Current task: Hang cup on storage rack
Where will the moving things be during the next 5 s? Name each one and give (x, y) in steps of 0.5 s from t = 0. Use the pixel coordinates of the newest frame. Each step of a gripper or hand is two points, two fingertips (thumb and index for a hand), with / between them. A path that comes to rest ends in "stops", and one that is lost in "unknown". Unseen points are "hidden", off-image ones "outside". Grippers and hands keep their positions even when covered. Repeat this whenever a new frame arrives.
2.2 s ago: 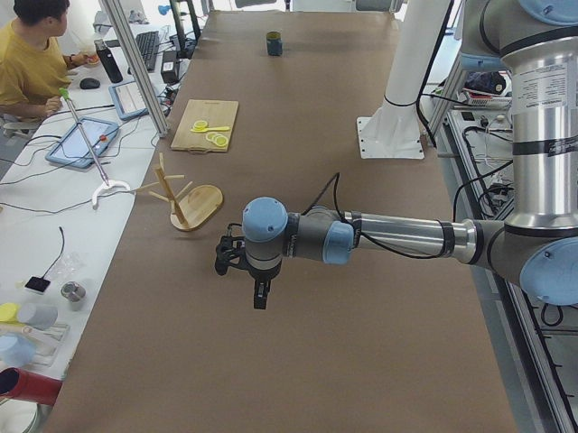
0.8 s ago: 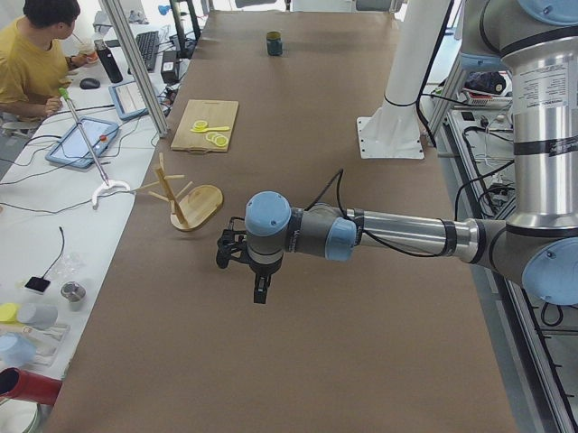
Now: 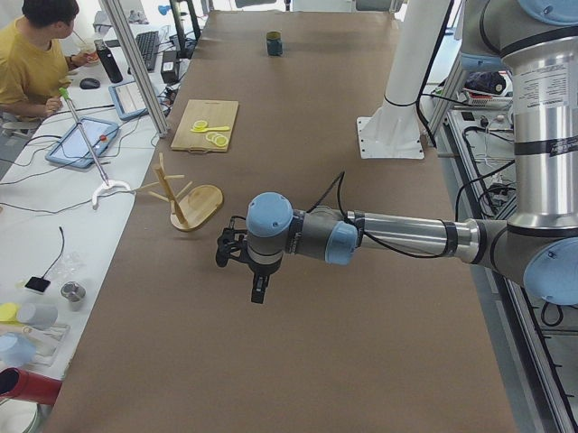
dark teal cup with yellow interior: (275, 43) (275, 43) (275, 43) (275, 43) (275, 43) (272, 49) (267, 59) (265, 78) (277, 100) (290, 117) (299, 130)
robot's left gripper: (259, 296)/(266, 265) (258, 295)/(265, 264) (257, 295)/(265, 264) (257, 294)/(264, 263) (257, 293)/(264, 262) (256, 292)/(264, 261) (253, 290)/(263, 260) (253, 290)/(263, 260) (252, 283)/(263, 253) (253, 277)/(265, 248) (252, 274)/(264, 244)
robot's right gripper: (287, 10)/(285, 4) (283, 20)/(281, 13) (273, 29)/(273, 23) (271, 35)/(270, 28) (273, 37)/(272, 31) (273, 36)/(272, 36) (267, 42)/(267, 42) (267, 74)/(267, 74) (281, 103)/(281, 103) (296, 118)/(296, 117) (301, 121)/(301, 120)

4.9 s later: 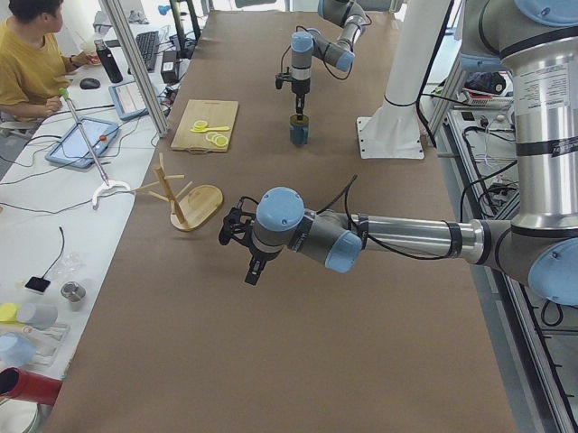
robot's left gripper: (252, 276)/(264, 246) (246, 253)/(262, 228) (246, 202)/(266, 182) (254, 157)/(276, 145) (279, 142)/(298, 133) (294, 136)/(311, 128) (294, 138)/(309, 131) (295, 139)/(309, 132) stops
robot's right gripper: (301, 121)/(301, 120) (302, 119)/(302, 113) (292, 93)/(293, 84) (282, 70)/(282, 61) (279, 53)/(277, 44) (279, 46)/(276, 37) stops

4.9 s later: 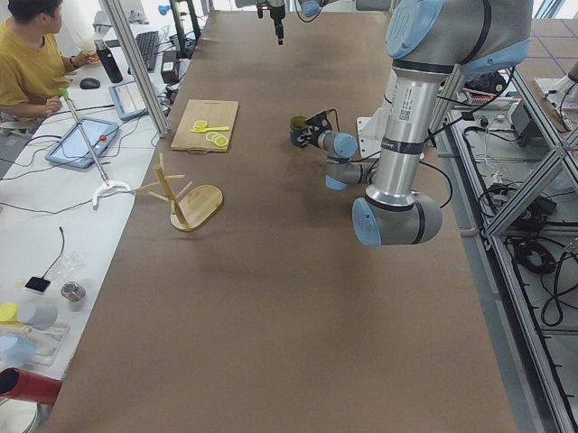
dark teal cup with yellow interior: (299, 131) (298, 130) (296, 128) (276, 119) (257, 110) (233, 110) (205, 115) (181, 122) (168, 128) (166, 131) (161, 143)
robot's left gripper: (299, 137)/(310, 130) (301, 137)/(306, 134) (302, 134)/(305, 132) (296, 121)/(300, 118) (270, 114)/(273, 110) (240, 120)/(241, 115) (209, 122)/(208, 117) (193, 128)/(190, 123) (182, 130)/(178, 125) (179, 139)/(175, 135) (174, 144)/(170, 141)
robot's right gripper: (281, 45)/(278, 36) (281, 45)/(278, 36) (281, 45)/(278, 36) (281, 44)/(278, 35) (281, 41)/(278, 32) (281, 32)/(281, 23) (283, 25)/(283, 17) stops

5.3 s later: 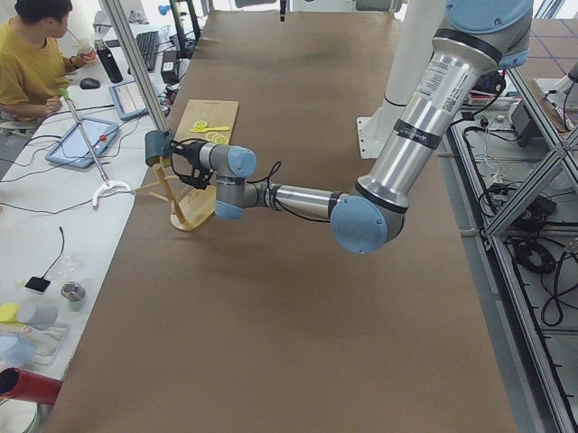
dark teal cup with yellow interior: (158, 149) (158, 153) (159, 157) (160, 160) (163, 162) stops
hand on the right: (84, 56)/(92, 53) (86, 56)/(94, 54) (88, 56)/(96, 54) (90, 56)/(97, 54) (91, 57)/(97, 55) (91, 55)/(97, 54) (90, 52)/(96, 54) (89, 52)/(95, 56) (87, 57)/(93, 59) (85, 62)/(90, 62) (83, 66)/(88, 65)
robot's left gripper: (173, 149)/(168, 147) (172, 156)/(167, 155) (173, 158)/(167, 157) (176, 163)/(171, 162) (176, 163)/(171, 162) (187, 162)/(165, 157) (199, 157)/(177, 149) (207, 181)/(197, 157) (207, 222)/(212, 193) (200, 255)/(210, 228) (204, 285)/(213, 254)
robot's right gripper: (283, 22)/(282, 15) (282, 22)/(282, 15) (282, 22)/(282, 15) (282, 22)/(282, 15) (282, 22)/(282, 15) (282, 22)/(282, 15) (282, 21)/(282, 14) (281, 17)/(281, 10) (280, 14)/(279, 5) (279, 12)/(279, 2) (281, 10)/(281, 0)

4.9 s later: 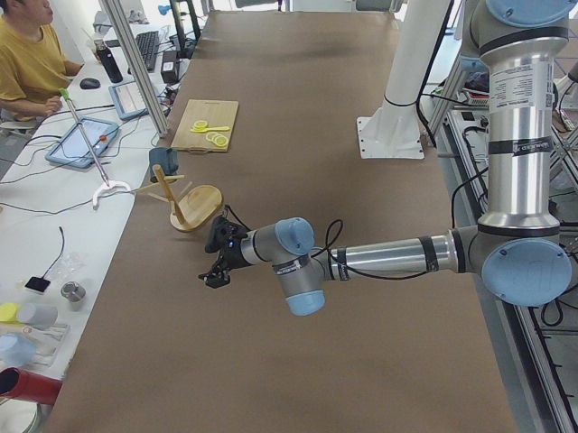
hand on the left: (59, 97)/(61, 102) (59, 97)/(61, 102) (59, 97)/(61, 102) (59, 97)/(61, 102) (58, 96)/(61, 101) (58, 93)/(63, 99) (62, 91)/(67, 96) (66, 89)/(71, 94) stops
robot's left gripper: (202, 279)/(211, 249) (216, 284)/(224, 254) (237, 293)/(248, 263) (270, 290)/(275, 259) (277, 299)/(280, 268) (271, 296)/(275, 265) (271, 301)/(278, 270) (269, 304)/(276, 273) (264, 302)/(272, 272) (269, 307)/(273, 276) (273, 312)/(276, 280)

